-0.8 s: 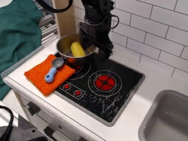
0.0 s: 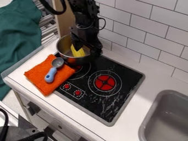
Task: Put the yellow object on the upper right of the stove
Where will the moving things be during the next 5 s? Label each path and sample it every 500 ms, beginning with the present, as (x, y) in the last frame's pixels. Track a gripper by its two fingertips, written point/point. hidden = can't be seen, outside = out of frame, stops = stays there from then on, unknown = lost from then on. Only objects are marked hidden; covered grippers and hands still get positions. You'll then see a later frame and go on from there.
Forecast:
yellow corn cob: (78, 50) (78, 50) (79, 50) (79, 50) (78, 50) (75, 52) (76, 52) (75, 48) (80, 33) (93, 41) (108, 54)
black robot gripper: (77, 51)/(93, 60) (71, 40)/(87, 49) (69, 40)/(85, 47) (67, 42)/(84, 49) (67, 46)/(84, 51) (68, 50)/(86, 55) (70, 50)/(85, 55) (73, 46)/(84, 51) (77, 30)/(90, 37) (90, 38)/(103, 45) (104, 51)/(117, 59)

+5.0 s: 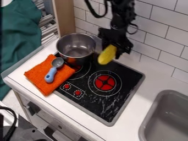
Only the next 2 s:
yellow corn cob: (108, 54) (121, 61) (123, 69) (123, 71) (123, 70)
black robot gripper: (104, 51)/(117, 59) (117, 58)/(129, 66) (118, 65)/(132, 72) (117, 66)/(136, 74) (120, 53)/(138, 64)

